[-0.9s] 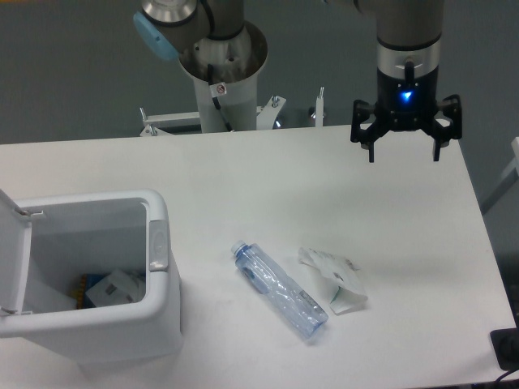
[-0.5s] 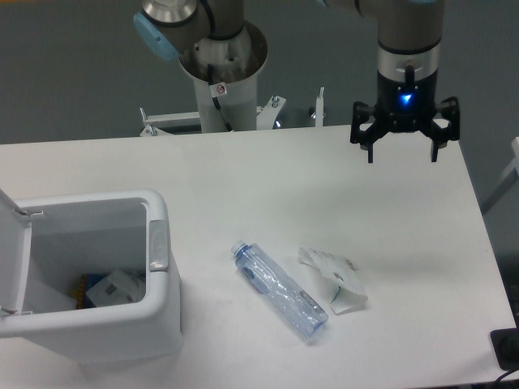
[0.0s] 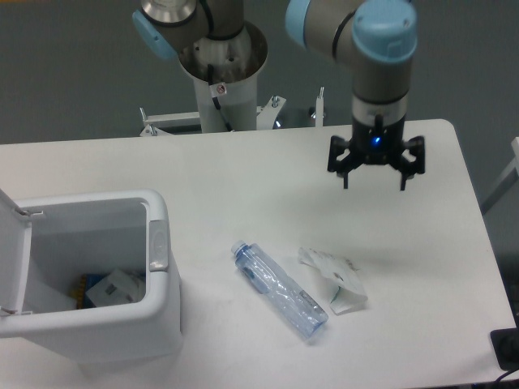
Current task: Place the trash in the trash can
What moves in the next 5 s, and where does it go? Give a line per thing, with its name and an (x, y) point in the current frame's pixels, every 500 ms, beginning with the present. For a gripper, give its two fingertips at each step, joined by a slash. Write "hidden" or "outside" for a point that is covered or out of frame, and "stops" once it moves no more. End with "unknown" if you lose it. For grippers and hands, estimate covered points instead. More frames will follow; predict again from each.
white plastic wrapper: (336, 279) (336, 279) (336, 279) (339, 282) (342, 284) (345, 284) (349, 280) (352, 277) (155, 270) (51, 260) (98, 284)
gripper: (401, 184)/(349, 182) (369, 228)/(323, 224) (348, 250)/(304, 253) (353, 260)/(312, 266) (352, 271)/(313, 277) (337, 274)/(337, 274) (353, 269)/(353, 269) (360, 254)/(360, 254) (173, 234)/(173, 234) (49, 215)/(49, 215) (102, 224)/(27, 205)

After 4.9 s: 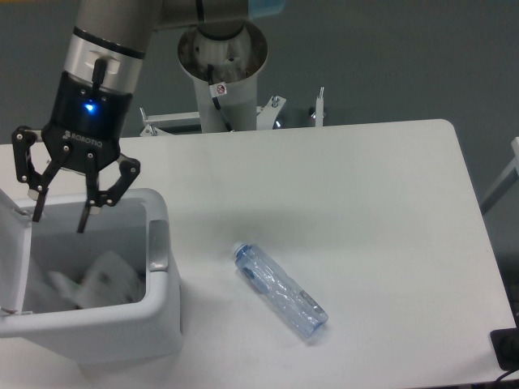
clear plastic bottle: (281, 290) (281, 290) (281, 290) (281, 290) (281, 290) (282, 287) (285, 282) (288, 279) (296, 281) (264, 264) (143, 247)
gripper: (97, 223)/(22, 204) (226, 231)/(160, 228) (333, 290)/(292, 311) (329, 297)/(290, 317) (329, 306)/(291, 326) (329, 308)/(292, 329) (320, 312)/(294, 326) (320, 311)/(296, 324) (333, 310)/(307, 323) (350, 303)/(310, 309) (145, 266)/(90, 251)

